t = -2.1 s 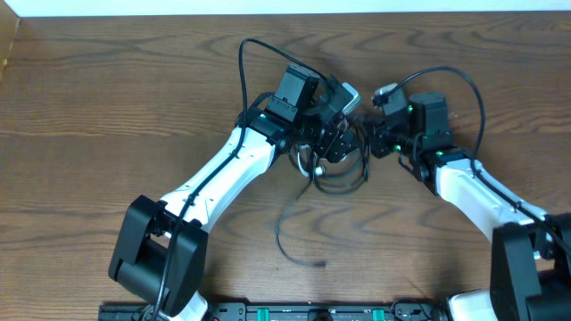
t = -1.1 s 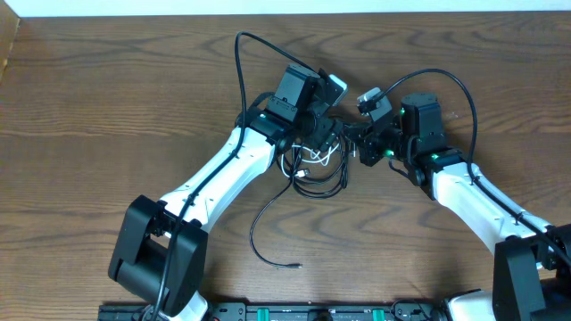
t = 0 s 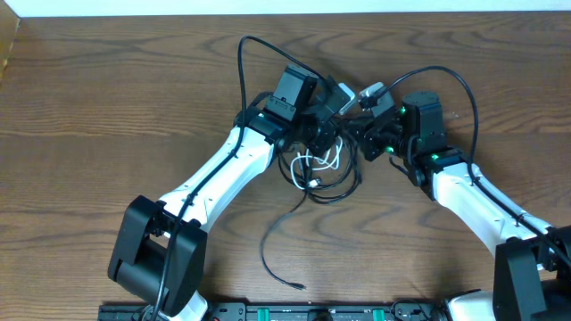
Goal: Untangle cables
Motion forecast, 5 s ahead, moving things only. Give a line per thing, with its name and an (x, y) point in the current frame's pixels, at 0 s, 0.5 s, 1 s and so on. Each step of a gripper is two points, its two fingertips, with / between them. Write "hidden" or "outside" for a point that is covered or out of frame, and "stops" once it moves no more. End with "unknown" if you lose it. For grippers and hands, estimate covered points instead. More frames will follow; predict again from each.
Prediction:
black cable: (318, 177) (321, 175) (324, 173) (325, 169) (327, 168) (330, 167) (332, 166) (337, 167) (348, 169) (328, 165) (328, 168)
white cable: (315, 163) (317, 163) (320, 163) (319, 161) (322, 160) (325, 159) (327, 159) (332, 160) (343, 162) (321, 161) (319, 164)
robot's left gripper: (341, 129)/(342, 130) (331, 131)/(332, 132) (334, 129)/(335, 130) (337, 122)/(338, 124) (339, 118)/(341, 119) (344, 120)/(345, 121) (347, 122)/(348, 123) (348, 122)/(350, 123) (358, 129)/(359, 130) (326, 119)/(327, 120) (335, 127)/(336, 128)
robot's right gripper: (346, 125)/(354, 120) (343, 122)/(377, 104) (360, 121)/(394, 108) (365, 128)/(400, 118) (365, 130)/(401, 121) (368, 128)/(404, 120) (366, 124)/(401, 117) (363, 122)/(397, 120) (355, 117)/(389, 119) (359, 123)/(392, 124) (356, 120)/(388, 114)

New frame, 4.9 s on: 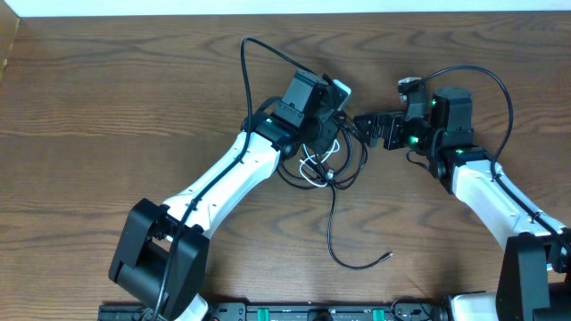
black cable: (327, 167) (332, 173) (337, 169) (337, 169) (337, 169) (337, 169) (337, 169) (337, 169) (337, 169) (339, 160) (333, 142)
white cable: (319, 163) (322, 167) (328, 160) (329, 160) (329, 160) (330, 159) (331, 156) (332, 153) (332, 152) (332, 144) (322, 130)
robot's left gripper: (331, 124)/(333, 125) (328, 121)/(352, 146) (319, 128)/(349, 157) (320, 130)/(349, 158) (319, 141)/(347, 164) (327, 149)/(346, 164) (290, 152)/(319, 175) (290, 166)/(313, 198) (306, 158)/(326, 192) (311, 157)/(330, 191) (326, 162)/(328, 165)
robot's right gripper: (356, 119)/(386, 116) (360, 121)/(394, 105) (360, 126)/(394, 110) (361, 129)/(394, 113) (361, 129)/(394, 113) (361, 129)/(395, 114) (361, 132)/(395, 117) stops

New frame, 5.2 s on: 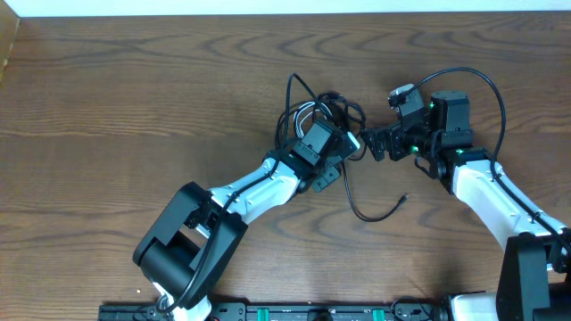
black cable: (327, 134) (310, 117) (280, 100) (270, 101) (269, 98) (283, 97) (311, 98) (319, 93) (327, 103) stops
white cable: (315, 124) (293, 117) (260, 110) (253, 118) (256, 121) (274, 121) (305, 121) (315, 116) (321, 128) stops
robot's left gripper: (327, 162)/(328, 163) (317, 131)/(318, 132) (268, 92)/(269, 92) (260, 87)/(261, 86) (260, 86)/(261, 85) (272, 73)/(273, 72) (309, 77)/(310, 76) (316, 77)/(317, 76) (323, 88)/(324, 87) stops
robot's right gripper: (362, 134)/(396, 119) (362, 136)/(396, 122) (357, 137)/(388, 121) (363, 102)/(397, 89) (354, 94)/(383, 74) (338, 125)/(357, 96) (338, 134)/(355, 100) (335, 140)/(347, 103) (333, 134)/(343, 96) (333, 132)/(341, 100) (329, 132)/(335, 106)

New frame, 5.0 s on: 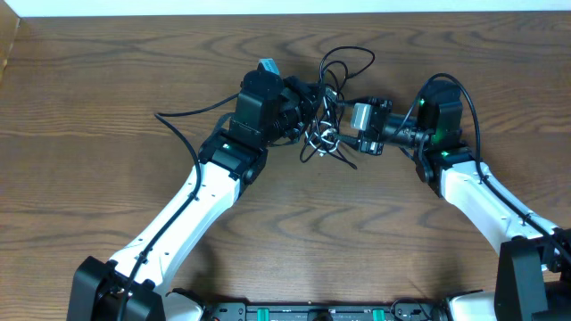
black cable: (328, 104) (328, 107) (328, 107) (328, 107) (332, 109) (341, 108) (350, 107) (353, 117) (365, 119) (382, 117) (387, 117)
white cable: (323, 131) (323, 133) (325, 132) (327, 131) (340, 124) (346, 125) (352, 126) (353, 130) (363, 129) (379, 125) (383, 124)
robot's left gripper: (324, 88)/(324, 87) (321, 88)/(322, 86) (318, 88)/(319, 87) (320, 88)/(321, 86) (334, 102)/(335, 100) (328, 110)/(337, 104) (276, 99)/(315, 86) (269, 79)/(315, 87) (297, 85)/(334, 106) (297, 91)/(332, 112) (298, 96)/(333, 117)
robot's right gripper: (329, 132)/(335, 106) (332, 119)/(333, 114) (335, 113)/(335, 112) (338, 104)/(338, 104) (345, 87)/(345, 87) (350, 82)/(350, 82) (355, 81)/(355, 81) (360, 98)/(360, 98) (368, 111)/(368, 111) (403, 101)/(409, 99) (434, 111)/(468, 113)

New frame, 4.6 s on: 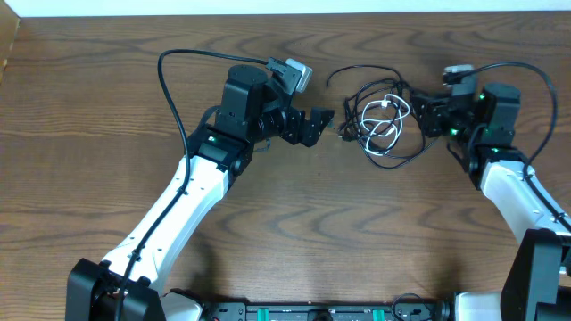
black cable: (385, 117) (387, 117) (389, 117) (390, 117) (390, 117) (384, 116) (364, 113) (358, 111) (356, 109) (377, 108) (384, 119)
white cable: (383, 124) (383, 124) (384, 123) (385, 123) (385, 123) (382, 123) (369, 123) (362, 121) (362, 122) (388, 119) (386, 130)
robot's right gripper: (412, 99)/(430, 96) (439, 117)/(473, 120) (446, 115)/(478, 120) (453, 90)/(477, 94) (477, 122)/(509, 132) (430, 120)/(463, 119) (383, 116)/(416, 104) (367, 117)/(399, 102) (381, 110)/(381, 110) (411, 102)/(411, 102) (406, 111)/(406, 111)

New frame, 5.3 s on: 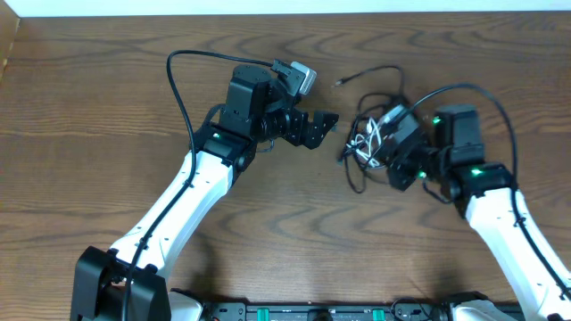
black cable: (377, 130) (378, 145) (375, 146) (370, 144) (366, 142) (357, 139) (362, 133) (383, 121) (379, 124) (369, 136) (359, 156)
white cable: (369, 144) (366, 161) (363, 163) (359, 162) (356, 161) (347, 157) (355, 150) (382, 138) (383, 142) (375, 152) (360, 165)
robot's left gripper: (304, 97)/(337, 118) (304, 95)/(338, 116) (305, 93)/(338, 114) (305, 92)/(339, 113) (305, 92)/(339, 113) (305, 92)/(339, 113) (305, 92)/(339, 113) (305, 92)/(339, 113) (313, 95)/(344, 119) (340, 139)/(346, 178) (342, 126)/(349, 170)
robot's right gripper: (373, 157)/(373, 157) (399, 171)/(440, 155) (424, 179)/(468, 172) (403, 164)/(438, 158) (388, 150)/(412, 141) (381, 152)/(389, 149) (397, 130)/(397, 130) (405, 112)/(405, 112) (397, 126)/(397, 126) (387, 138)/(387, 138) (364, 150)/(364, 150)

